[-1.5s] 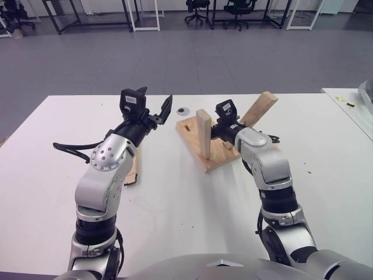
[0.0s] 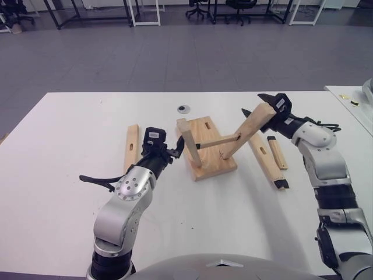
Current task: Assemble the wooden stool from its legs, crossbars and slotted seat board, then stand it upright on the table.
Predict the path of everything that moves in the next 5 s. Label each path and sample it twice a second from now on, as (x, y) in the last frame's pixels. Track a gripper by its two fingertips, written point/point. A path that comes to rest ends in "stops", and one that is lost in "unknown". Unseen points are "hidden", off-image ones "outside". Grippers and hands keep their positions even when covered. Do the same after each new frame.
slotted wooden seat board: (206, 148) (206, 151) (206, 153) (207, 153) (200, 154) (233, 166) (224, 165) (215, 163) (207, 162) (213, 161) (208, 161)
wooden stool leg: (190, 143) (188, 145) (185, 147) (186, 148) (175, 144) (202, 133) (197, 125) (193, 116) (189, 108) (213, 105) (229, 108)
wooden stool leg: (248, 131) (247, 136) (246, 141) (249, 142) (237, 146) (248, 169) (222, 158) (196, 148) (170, 138) (177, 121) (183, 111)
thin wooden crossbar: (219, 141) (217, 144) (215, 148) (216, 149) (205, 150) (222, 154) (209, 144) (196, 134) (183, 124) (197, 116) (207, 113)
wooden leg with black-taped end: (266, 159) (265, 159) (265, 160) (266, 159) (266, 159) (279, 159) stops
thin wooden crossbar with black tape: (277, 153) (277, 153) (277, 153) (277, 153) (277, 153) hidden hidden hidden (298, 156) stops
left gripper: (155, 133)/(182, 136) (160, 144)/(183, 150) (164, 154)/(184, 165) (133, 134)/(157, 139) (129, 116)/(163, 116) (149, 111)/(181, 114) (149, 115)/(174, 121) (148, 118)/(167, 128) (147, 121)/(160, 135) (172, 139)/(182, 153) (173, 139)/(184, 153)
right gripper: (242, 108)/(258, 94) (236, 127)/(251, 114) (231, 146)/(244, 133) (258, 143)/(278, 136) (249, 108)/(273, 99) (242, 115)/(269, 107) (247, 121)/(267, 111) (251, 127)/(266, 114) (255, 133)/(265, 118) (244, 157)/(247, 141) (241, 149)/(250, 134)

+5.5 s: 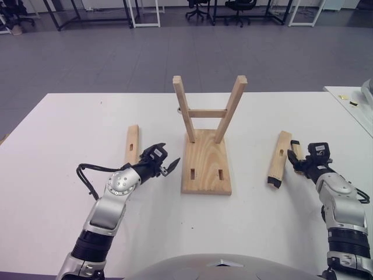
wooden leg with black-taped end: (132, 154) (132, 154) (132, 154) (131, 154) (131, 154) (131, 154) (132, 154) (131, 154) (132, 155) (124, 157) (124, 157)
thin wooden crossbar with black tape: (298, 157) (299, 156) (263, 112) (204, 51) (184, 70) (147, 103) (110, 135) (115, 139) (121, 137) (111, 141) (111, 140)
left gripper: (166, 143)/(180, 157) (167, 136)/(183, 149) (174, 79)/(191, 86) (180, 2)/(193, 1) (159, 25)/(167, 21) (124, 72)/(130, 69) (89, 119)/(92, 117) (95, 123)/(98, 121) (107, 118)/(111, 116) (95, 125)/(100, 123) (105, 124)/(110, 122)
right gripper: (288, 150)/(311, 146) (294, 157)/(308, 155) (262, 122)/(272, 115) (207, 69)/(219, 54) (208, 88)/(221, 73) (218, 114)/(233, 98) (228, 139)/(244, 124) (226, 141)/(242, 126) (226, 143)/(241, 128) stops

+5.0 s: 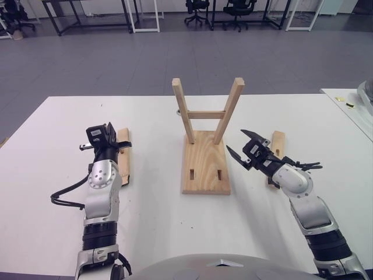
slotted wooden seat board: (206, 162) (207, 161) (207, 161) (207, 161) (206, 161) (207, 161) (207, 161) (207, 161) (207, 161) (210, 160) (220, 157)
wooden stool leg: (229, 111) (231, 109) (231, 109) (231, 109) (231, 109) (231, 108) (231, 108) (231, 109) (231, 109) (232, 109) (239, 106)
wooden stool leg: (184, 111) (185, 109) (185, 109) (184, 109) (184, 109) (184, 108) (185, 108) (185, 109) (184, 110) (187, 110) (195, 108)
thin wooden crossbar: (206, 115) (208, 113) (208, 113) (208, 113) (207, 113) (208, 113) (208, 113) (208, 113) (208, 113) (210, 113) (217, 110)
wooden leg with black-taped end: (124, 157) (122, 155) (121, 131) (120, 108) (119, 84) (180, 35) (213, 47) (221, 72) (243, 113) (262, 144) (263, 140)
thin wooden crossbar with black tape: (111, 140) (105, 140) (104, 115) (103, 90) (101, 65) (166, 4) (197, 20) (204, 55) (219, 104) (231, 143) (231, 145)
left gripper: (105, 124)/(110, 122) (110, 149)/(118, 148) (109, 135)/(121, 133) (108, 120)/(124, 119) (108, 106)/(126, 104) (158, 52)/(178, 61) (186, 65)/(205, 78) (178, 81)/(196, 93) (152, 100)/(174, 109) (133, 114)/(157, 122) (138, 112)/(161, 121)
right gripper: (226, 145)/(241, 129) (224, 146)/(238, 130) (237, 123)/(253, 111) (250, 101)/(268, 92) (263, 79)/(283, 73) (253, 3)/(270, 4) (247, 0)/(263, 0) (250, 22)/(265, 22) (261, 75)/(276, 76) (270, 117)/(286, 119) (265, 115)/(285, 118)

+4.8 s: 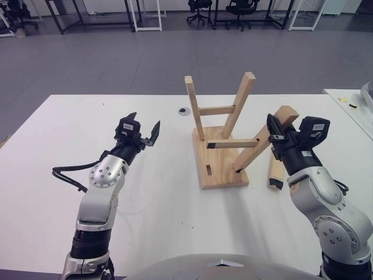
slotted wooden seat board: (219, 157) (221, 156) (221, 153) (222, 153) (222, 153) (222, 153) (221, 153) (221, 153) (219, 153) (215, 151) (211, 151)
wooden stool leg: (195, 108) (195, 108) (195, 106) (196, 106) (195, 105) (195, 105) (195, 104) (195, 104) (194, 104) (192, 102) (192, 101)
wooden leg with black-taped end: (265, 139) (260, 140) (263, 137) (264, 137) (264, 137) (264, 137) (264, 136) (264, 136) (259, 137) (251, 139) (244, 139)
wooden leg with black-taped end: (277, 159) (277, 159) (279, 160) (279, 160) (302, 115) (326, 70) (264, 20) (222, 33) (201, 68) (167, 125) (165, 134)
thin wooden crossbar with black tape: (233, 143) (229, 148) (232, 145) (233, 145) (232, 145) (232, 145) (231, 145) (231, 145) (227, 145) (218, 144) (212, 142)
left gripper: (136, 113)/(160, 121) (139, 111)/(163, 120) (140, 113)/(163, 121) (141, 113)/(164, 121) (143, 84)/(168, 93) (144, 56)/(172, 64) (170, 1)/(190, 0) (173, 0)/(188, 0) (166, 38)/(179, 38) (147, 102)/(156, 100) (149, 111)/(159, 110)
right gripper: (269, 114)/(288, 117) (259, 117)/(279, 120) (257, 117)/(283, 120) (335, 60)/(372, 61) (331, 68)/(363, 68) (327, 75)/(353, 74) (266, 49)/(289, 33) (230, 64)/(249, 41) (232, 99)/(249, 78) (236, 157)/(249, 139) (234, 170)/(247, 153)

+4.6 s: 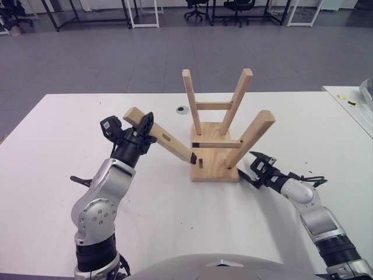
slotted wooden seat board: (214, 151) (210, 151) (207, 151) (205, 150) (205, 149) (204, 148) (209, 147) (211, 147) stops
wooden stool leg: (192, 102) (192, 101) (191, 99) (191, 98) (190, 98) (188, 98) (191, 95) (191, 98) (194, 99) (195, 97) (197, 96)
wooden leg with black-taped end: (249, 139) (242, 139) (235, 139) (233, 139) (233, 139) (234, 137) (241, 135) (245, 135) (247, 136) (248, 134) (244, 137)
wooden leg with black-taped end: (160, 136) (166, 133) (172, 131) (175, 129) (176, 130) (178, 130) (183, 129) (186, 131) (189, 132) (191, 131) (187, 129)
thin wooden crossbar with black tape: (217, 144) (210, 141) (204, 138) (202, 137) (202, 137) (203, 137) (210, 136) (214, 138) (218, 139) (219, 137) (214, 137)
left gripper: (143, 115)/(152, 113) (150, 111)/(161, 110) (157, 106)/(171, 107) (162, 105)/(176, 106) (165, 105)/(178, 106) (168, 106)/(183, 107) (166, 91)/(195, 94) (161, 41)/(193, 46) (153, 89)/(183, 92) (133, 115)/(165, 114) (153, 106)/(183, 108)
right gripper: (237, 169)/(249, 152) (233, 170)/(246, 153) (230, 171)/(242, 154) (232, 103)/(258, 82) (218, 71)/(248, 48) (191, 121)/(205, 99) (207, 98)/(225, 77) (247, 52)/(276, 43) (254, 97)/(279, 91) (273, 117)/(300, 114) (253, 121)/(281, 107)

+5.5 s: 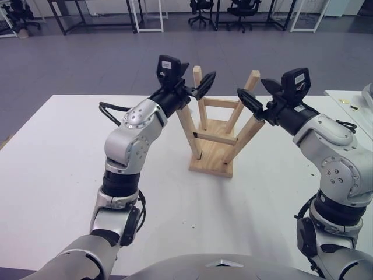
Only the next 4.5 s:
slotted wooden seat board: (214, 148) (214, 146) (235, 160) (247, 168) (244, 167) (229, 166) (215, 164) (203, 164) (204, 169) (203, 170)
wooden stool leg: (242, 102) (246, 99) (283, 140) (306, 163) (302, 160) (282, 152) (262, 145) (243, 136) (232, 122) (232, 124)
wooden stool leg: (200, 98) (202, 94) (254, 112) (285, 122) (282, 121) (263, 119) (245, 117) (230, 121) (227, 142) (227, 143)
thin wooden crossbar: (221, 103) (223, 100) (265, 129) (290, 145) (285, 143) (266, 138) (248, 133) (231, 131) (221, 139) (220, 141)
wooden leg with black-taped end: (245, 138) (245, 136) (231, 146) (222, 152) (219, 151) (201, 147) (183, 143) (169, 136) (173, 123) (172, 124)
wooden leg with black-taped end: (188, 129) (188, 127) (212, 119) (225, 114) (221, 114) (205, 114) (188, 114) (175, 119) (177, 141) (176, 142)
thin wooden crossbar with black tape: (215, 138) (216, 136) (221, 130) (224, 126) (220, 126) (203, 126) (187, 126) (175, 128) (180, 138) (179, 139)
left gripper: (189, 64)/(216, 72) (178, 2)/(209, 0) (146, 45)/(177, 41) (127, 92)/(155, 89) (126, 137)/(151, 137) (131, 147)/(155, 149) (135, 157)/(159, 161) (137, 162)/(160, 168) (128, 147)/(149, 159) (157, 154)/(170, 168)
right gripper: (237, 89)/(261, 79) (248, 71)/(273, 65) (246, 50)/(274, 34) (263, 79)/(292, 61) (298, 164)/(322, 152) (279, 169)/(301, 157) (260, 173)/(279, 161) (247, 174)/(264, 160) (258, 162)/(274, 146) (240, 180)/(249, 162)

